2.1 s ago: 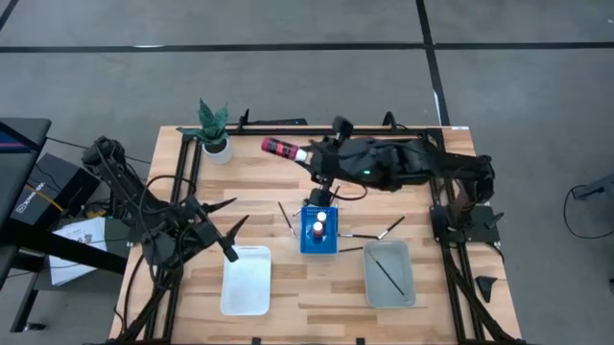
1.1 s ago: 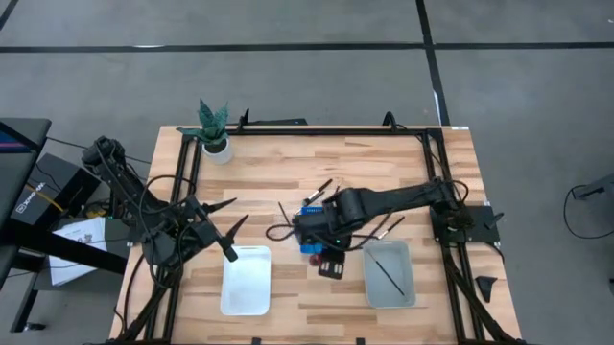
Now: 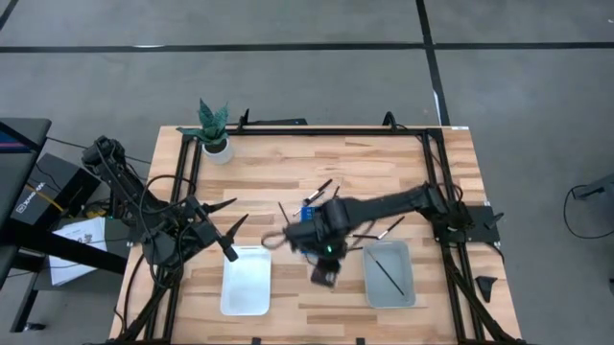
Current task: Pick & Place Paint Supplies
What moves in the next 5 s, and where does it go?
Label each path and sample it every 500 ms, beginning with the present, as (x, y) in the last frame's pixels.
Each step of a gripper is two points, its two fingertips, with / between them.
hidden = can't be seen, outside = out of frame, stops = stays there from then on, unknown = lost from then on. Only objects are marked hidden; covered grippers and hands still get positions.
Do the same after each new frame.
robot's right gripper: (330, 270)/(333, 263) (338, 269)/(341, 262) (331, 247)/(334, 241) (329, 241)/(333, 235) (329, 240)/(333, 234) (329, 239)/(333, 232) (329, 243)/(333, 237) (329, 243)/(333, 237) (328, 241)/(331, 235) (326, 243)/(331, 234) (317, 246)/(321, 236)

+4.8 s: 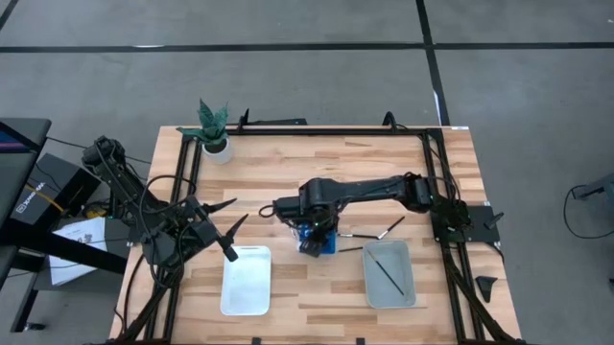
robot's left gripper: (238, 199)/(248, 213) (238, 199)/(248, 214) (239, 200)/(249, 215) (239, 201)/(249, 215) (239, 201)/(249, 215) (239, 201)/(249, 215) (239, 201)/(249, 215) (239, 201)/(249, 215) (252, 220)/(258, 236) (286, 222)/(288, 240) (298, 228)/(300, 246)
robot's right gripper: (323, 244)/(328, 236) (317, 256)/(317, 245) (304, 258)/(300, 242) (301, 256)/(296, 238) (298, 252)/(295, 235) (301, 253)/(299, 236) (302, 251)/(300, 235) (307, 251)/(305, 234) (320, 247)/(321, 225) (362, 262)/(371, 238) (367, 270)/(375, 246)

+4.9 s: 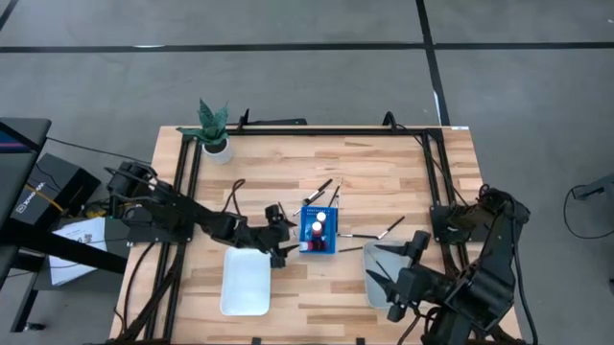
red paint bottle with white cap: (313, 246) (313, 246) (313, 246) (313, 246) (314, 246) (315, 244) (318, 244) (317, 243) (314, 229) (322, 227) (324, 231)
robot's left gripper: (297, 226)/(299, 245) (299, 233)/(301, 252) (302, 234)/(303, 253) (303, 236)/(304, 253) (303, 239)/(304, 250) (305, 239)/(305, 245) (308, 241)/(308, 247) (308, 240)/(308, 246) (300, 229)/(299, 236) (317, 221)/(317, 228) (323, 228)/(323, 234)

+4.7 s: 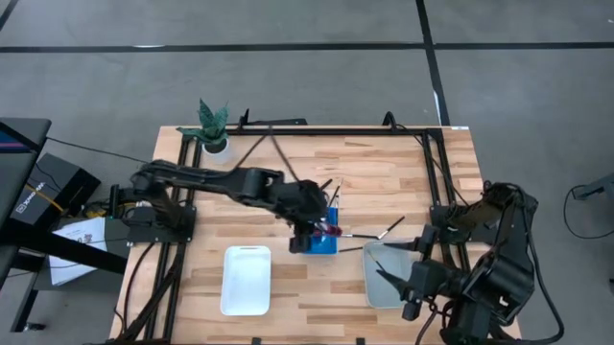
red paint bottle with white cap: (326, 228) (323, 232) (320, 237) (318, 239) (317, 241) stops
robot's left gripper: (322, 223)/(322, 230) (319, 231)/(319, 237) (310, 235)/(311, 241) (308, 237)/(309, 243) (309, 238)/(310, 243) (309, 236)/(309, 245) (310, 233)/(311, 245) (305, 224)/(304, 237) (286, 225)/(286, 235) stops

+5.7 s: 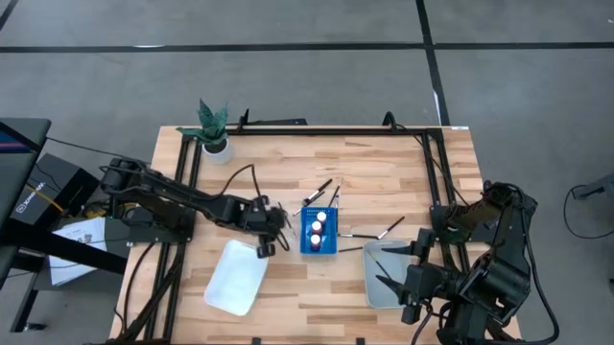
robot's left gripper: (277, 225)/(278, 232) (246, 228)/(246, 229) (239, 238)/(239, 238) (221, 242)/(221, 242) (233, 247)/(233, 247) (252, 270)/(252, 270) (260, 258)/(260, 258) (256, 254)/(256, 254) (275, 220)/(276, 224) (284, 223)/(284, 229) (292, 233)/(291, 239)

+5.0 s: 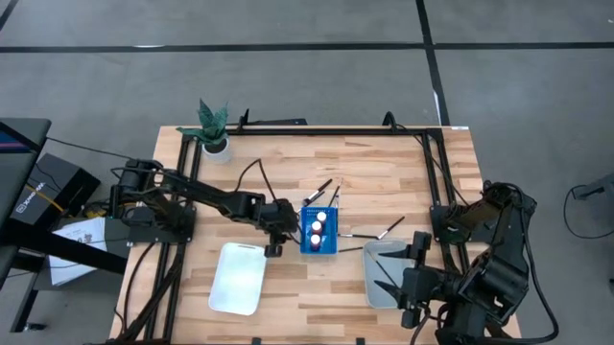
thin black paintbrush: (287, 219) hidden hidden hidden hidden hidden hidden hidden (266, 240) (262, 243) (256, 248)
robot's left gripper: (292, 233)/(291, 239) (297, 236)/(297, 241) (297, 236)/(296, 242) (295, 234)/(294, 240) (284, 239)/(283, 244) (287, 239)/(286, 244) (287, 239)/(286, 245) (286, 243)/(286, 243) (286, 240)/(286, 240) (284, 225)/(284, 225) (281, 215)/(281, 215)

